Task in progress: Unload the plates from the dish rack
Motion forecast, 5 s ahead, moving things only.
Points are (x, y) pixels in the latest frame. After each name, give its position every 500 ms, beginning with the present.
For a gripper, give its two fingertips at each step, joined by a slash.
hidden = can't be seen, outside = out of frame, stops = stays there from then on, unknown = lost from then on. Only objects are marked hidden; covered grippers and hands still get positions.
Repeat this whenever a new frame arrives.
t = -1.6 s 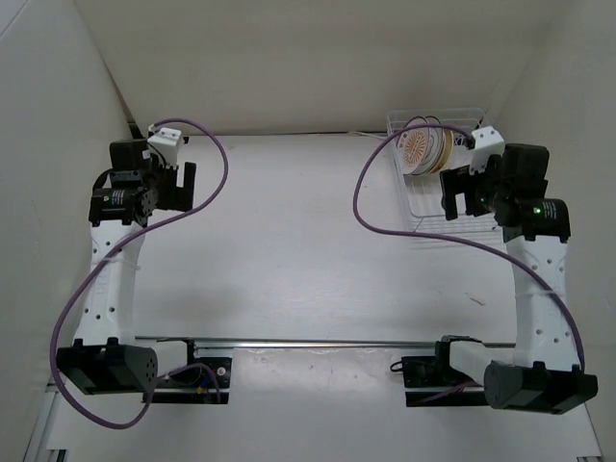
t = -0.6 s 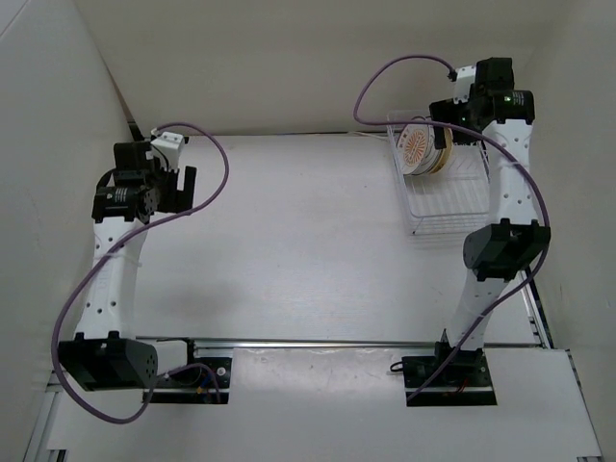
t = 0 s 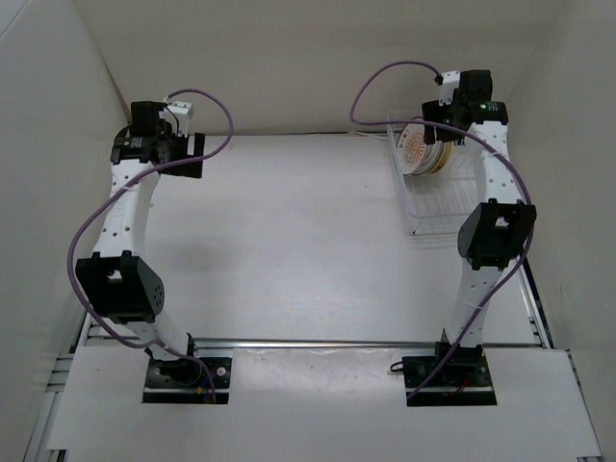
white plate with orange sunburst pattern: (414, 146) (412, 144) (410, 142) (418, 129) (428, 111) (346, 174) (309, 202) (291, 206) (277, 209) (261, 197) (230, 178)
robot's left gripper: (168, 166)/(200, 171) (173, 166)/(204, 170) (174, 166)/(205, 170) (173, 168)/(204, 172) (181, 169)/(212, 174) (235, 220)/(251, 217) (244, 219)/(255, 211) (245, 216)/(256, 207) (250, 209)/(250, 209) (247, 207)/(247, 206) (192, 177)/(192, 176)
robot's right gripper: (426, 140)/(448, 136) (418, 148)/(435, 145) (425, 141)/(425, 141) (439, 127)/(439, 127) (450, 109)/(450, 109) (372, 181)/(372, 181) (331, 204)/(331, 204) (310, 204)/(310, 204) (300, 204)/(300, 204) (310, 190)/(325, 192) (404, 157)/(434, 151)

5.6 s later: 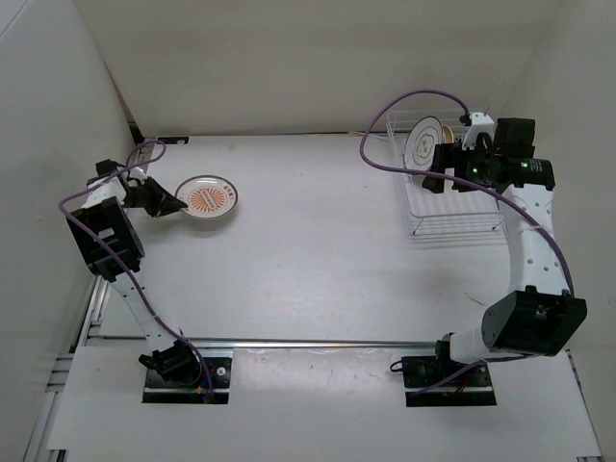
white plate with orange sunburst pattern: (206, 196) (200, 205) stops
robot's left gripper: (186, 206)/(186, 206) (179, 218)/(182, 213) (170, 234)/(183, 221) (138, 194)/(157, 183) (167, 172)/(193, 170) (169, 184)/(195, 182) (173, 186)/(199, 184) (176, 186)/(201, 184) (178, 188)/(203, 186) (179, 191)/(203, 188) (180, 194)/(204, 191)
robot's right gripper: (423, 184)/(454, 180) (421, 184)/(451, 181) (423, 177)/(454, 174) (448, 145)/(481, 145) (450, 138)/(463, 137) (435, 140)/(448, 139) (425, 144)/(438, 142) (424, 130)/(442, 128) (434, 126)/(452, 125) (434, 138)/(447, 137) (432, 139)/(442, 138)

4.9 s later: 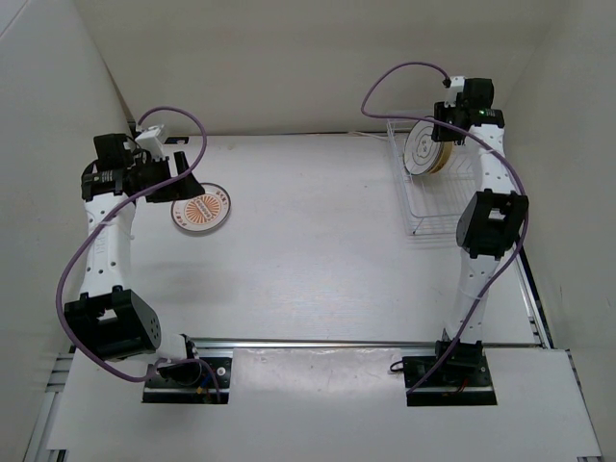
white plate with dark rim: (423, 145) (423, 144) (429, 137) (425, 132) (346, 198) (315, 215) (295, 218) (280, 220) (272, 220) (269, 220) (249, 210)
robot's left gripper: (179, 192)/(204, 190) (180, 196)/(205, 193) (181, 197)/(206, 195) (186, 213)/(212, 212) (218, 221)/(231, 220) (226, 224)/(233, 217) (223, 224)/(233, 214) (228, 225)/(238, 215) (235, 229)/(247, 220) (248, 226)/(249, 225) (234, 219)/(235, 218)
robot's right gripper: (433, 137)/(443, 136) (437, 141)/(437, 141) (444, 134)/(445, 133) (450, 124)/(450, 124) (367, 192)/(367, 192) (334, 206)/(335, 206) (310, 203)/(310, 203) (300, 206)/(300, 206) (288, 209)/(288, 209) (286, 207)/(286, 207) (311, 205)/(326, 201)

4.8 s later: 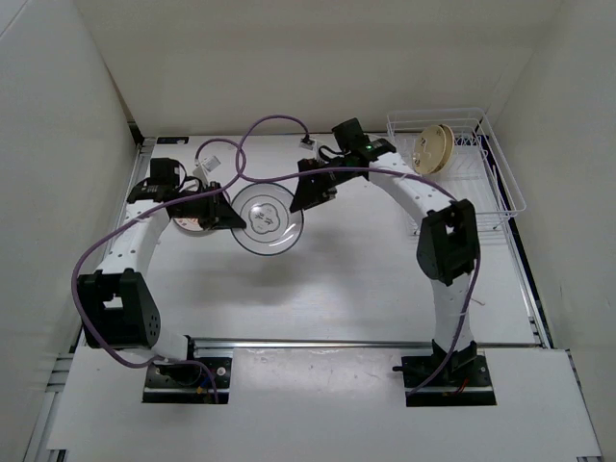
white plate with dark rim: (267, 218) (210, 192) (191, 194) (196, 205) stops
robot's left gripper: (244, 224)/(245, 224) (188, 192)/(188, 191) (178, 209)/(178, 208) (179, 220)/(184, 212) (178, 221)/(188, 210) (166, 221)/(183, 211) (139, 181)/(161, 173) (190, 178)/(214, 183) (229, 185)/(249, 192) stops
robot's right gripper: (291, 210)/(303, 207) (366, 196)/(387, 192) (377, 206)/(399, 202) (376, 207)/(398, 203) (376, 207)/(397, 203) (375, 207)/(395, 204) (418, 181)/(451, 178) (454, 132)/(462, 131) (442, 141)/(447, 140) (436, 144)/(451, 141) (442, 142)/(455, 140)

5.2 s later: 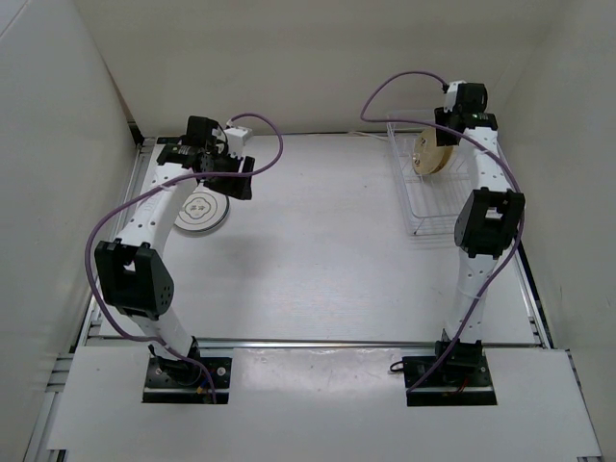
small beige plate with floral marks: (429, 150) (429, 150) (429, 150) (429, 150) (429, 150) (429, 150) (429, 150) (435, 138) (442, 121) (377, 188) (349, 221)
robot's left gripper: (231, 189)/(251, 196) (233, 194)/(253, 200) (233, 194)/(253, 200) (233, 194)/(253, 200) (233, 194)/(253, 200) (233, 196)/(253, 202) (232, 197)/(253, 203) (232, 197)/(252, 203) (228, 196)/(249, 203) (227, 220)/(252, 230) (266, 242)/(279, 240)
robot's right gripper: (441, 142)/(454, 140) (444, 141)/(453, 139) (444, 141)/(453, 139) (439, 141)/(451, 139) (440, 141)/(452, 139) (441, 141)/(453, 139) (437, 144)/(448, 143) (441, 146)/(442, 146) (465, 113)/(466, 113) (391, 191)/(391, 191) (363, 221)/(363, 222)

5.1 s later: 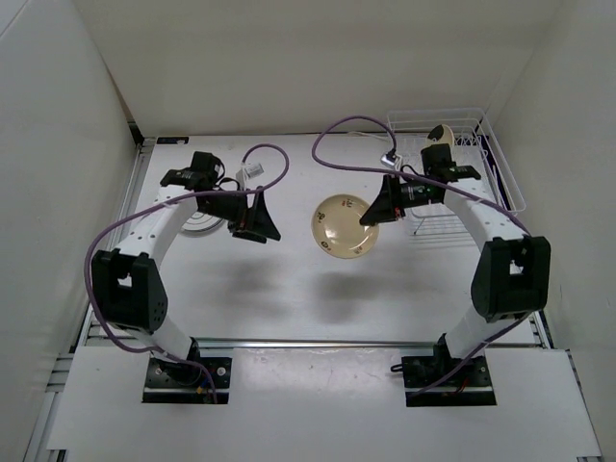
small beige plate with floral marks: (345, 226) (321, 214) (305, 214) (299, 214) (295, 206) stops
robot's left gripper: (267, 240)/(280, 236) (273, 219)/(285, 215) (275, 215)/(284, 212) (278, 212)/(279, 212) (275, 205)/(276, 205) (280, 200)/(281, 200) (282, 207)/(283, 206) (267, 201)/(285, 201) (261, 173)/(285, 180) (259, 197)/(283, 210) (261, 218)/(283, 231)
robot's right gripper: (360, 221)/(360, 221) (334, 207)/(334, 207) (318, 205)/(319, 206) (311, 208)/(311, 209) (334, 193)/(351, 191) (390, 160)/(414, 159) (398, 168)/(421, 167) (403, 172)/(430, 171) (437, 158)/(471, 159) (436, 146)/(468, 146) (438, 148)/(461, 148)

